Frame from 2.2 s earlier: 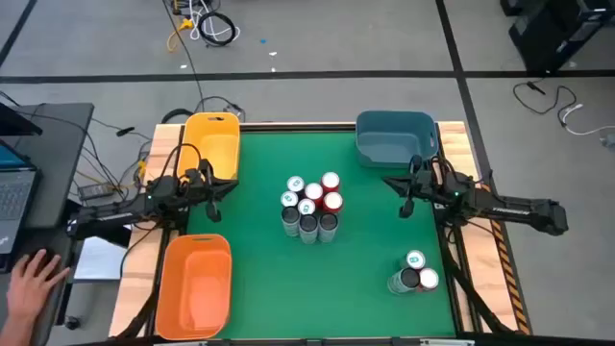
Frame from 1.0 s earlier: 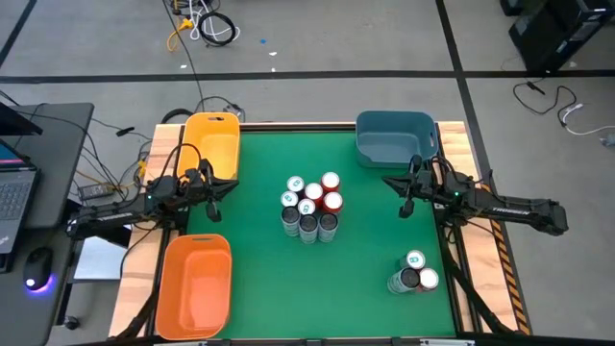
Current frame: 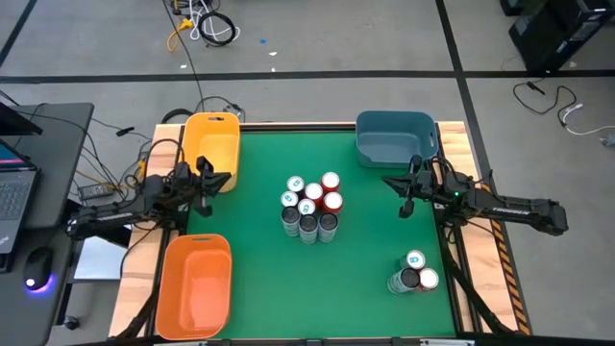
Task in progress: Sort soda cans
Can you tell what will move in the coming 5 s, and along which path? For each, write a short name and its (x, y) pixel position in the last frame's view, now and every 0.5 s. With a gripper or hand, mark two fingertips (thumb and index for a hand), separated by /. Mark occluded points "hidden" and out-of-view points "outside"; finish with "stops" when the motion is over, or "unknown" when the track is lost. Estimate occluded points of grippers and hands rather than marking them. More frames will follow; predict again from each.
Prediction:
robot's left gripper: (232, 176)/(232, 176) (243, 193)/(243, 194) (267, 189)/(267, 190) (286, 193)/(285, 201) (289, 208)/(288, 225) (292, 183)/(296, 199) (287, 163)/(293, 177) (291, 172)/(297, 189) (292, 171)/(297, 188) (293, 173)/(297, 189) (287, 171)/(290, 184)

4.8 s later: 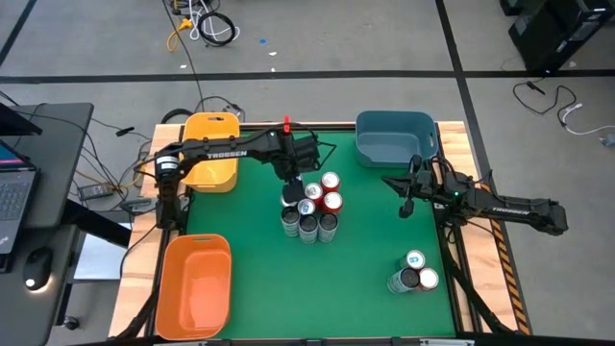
blue and silver can: (296, 190) hidden hidden (228, 111) (217, 116) (220, 121) (222, 126) (225, 130) (227, 132) stops
robot's left gripper: (294, 174)/(296, 187) (282, 146)/(288, 160) (241, 100)/(254, 108) (216, 86)/(230, 91) (201, 116)/(214, 121) (203, 119)/(217, 121) (205, 119)/(219, 120) (217, 121)/(230, 122) (224, 124)/(237, 126) (219, 124)/(238, 128) (214, 118)/(233, 124)

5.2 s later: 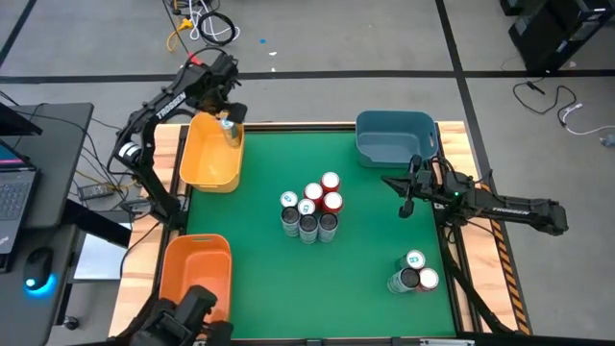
blue and silver can: (231, 134) (231, 134) (231, 134) (232, 135) (232, 135) (232, 135) (231, 138) (226, 141) (222, 144) stops
robot's left gripper: (213, 111)/(232, 118) (229, 115)/(241, 125) (245, 134)/(246, 134) (240, 137)/(240, 137) (234, 132)/(234, 132) (237, 132)/(237, 132) (241, 130)/(241, 130) (231, 129)/(231, 129) (232, 132)/(232, 132) (229, 144)/(229, 144) (222, 142)/(224, 144)

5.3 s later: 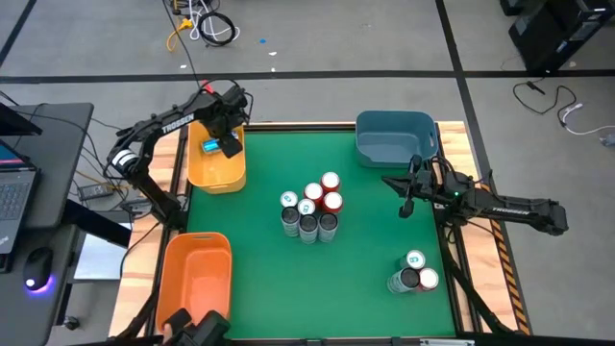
orange bin: (194, 284) (194, 284) (194, 284) (194, 284) (194, 284) (194, 284) (194, 284) (201, 288) (207, 291) stops
hand on the left: (183, 342)/(168, 325) (183, 343)/(168, 326) (183, 343)/(167, 327) (179, 339)/(161, 322) (185, 329)/(166, 309) (190, 320)/(168, 298) (196, 319)/(176, 294) (215, 321)/(198, 293) (229, 325)/(214, 297) outside outside
robot's left gripper: (218, 135)/(224, 143) (210, 141)/(219, 152) (211, 139)/(219, 149) (222, 127)/(222, 128) (215, 132)/(215, 132) (220, 134)/(220, 134) (215, 133)/(215, 133) (232, 135)/(232, 135) (253, 122)/(253, 122) (239, 121)/(239, 121) (235, 131)/(236, 132)
robot's right gripper: (381, 177)/(381, 177) (381, 177)/(381, 177) (381, 177)/(381, 177) (381, 177)/(381, 177) (381, 177)/(381, 177) (383, 175)/(383, 174) (383, 177)/(383, 177) (383, 181)/(383, 181) (375, 177)/(375, 177) (351, 178)/(351, 178) (341, 184)/(341, 184)

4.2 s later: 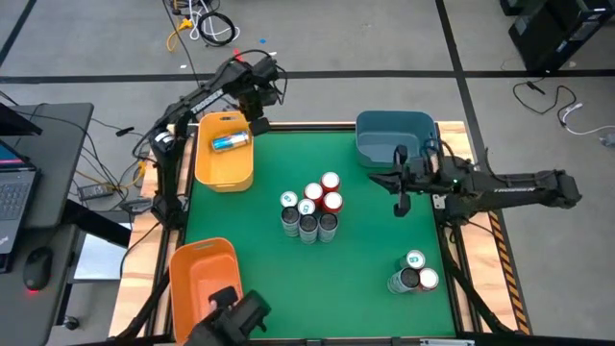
hand on the left: (231, 330)/(213, 302) outside outside (200, 336)/(181, 313) outside outside outside outside outside outside outside
robot's left gripper: (253, 118)/(253, 118) (236, 129)/(236, 129) (229, 131)/(231, 134) (225, 133)/(232, 142) (236, 142)/(238, 147) (230, 163)/(230, 163) (241, 146)/(241, 146) (237, 131)/(237, 131) (232, 125)/(232, 125) stops
robot's right gripper: (366, 175)/(366, 175) (346, 180)/(346, 180) (341, 185)/(341, 184) (341, 184)/(341, 184) (338, 184)/(338, 184) (305, 202)/(305, 201) (262, 189)/(262, 184) (243, 180)/(244, 169) (243, 179)/(244, 168) (244, 185)/(244, 174) (243, 192)/(242, 179)

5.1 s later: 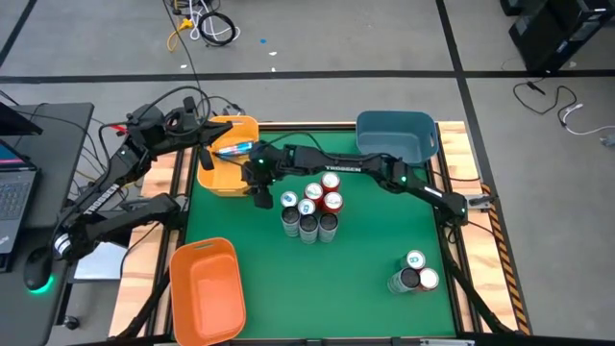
blue and silver can: (235, 150) (259, 139) (274, 145) (280, 147) (280, 148) (281, 148) hidden (281, 148) stops
yellow bin: (229, 156) (248, 150) (261, 156) (266, 159) stops
hand on the left: outside outside outside outside outside outside outside outside outside (248, 342)/(247, 323) (259, 338)/(263, 313)
robot's left gripper: (232, 125)/(232, 125) (232, 126)/(232, 126) (234, 128)/(234, 128) (234, 125)/(234, 126) (234, 125)/(234, 125) (234, 125)/(234, 125) (238, 124)/(238, 125) (251, 122)/(251, 122) (265, 123)/(265, 123) (270, 134)/(270, 134) (283, 146)/(282, 148)
robot's right gripper: (244, 193)/(243, 181) (256, 187)/(255, 183) (269, 198)/(269, 195) (269, 197)/(268, 193) (266, 166)/(268, 148) (278, 147)/(282, 135) (268, 163)/(271, 155) (300, 161)/(300, 161) (319, 136)/(319, 136) (329, 161)/(329, 161) (330, 169)/(330, 169)

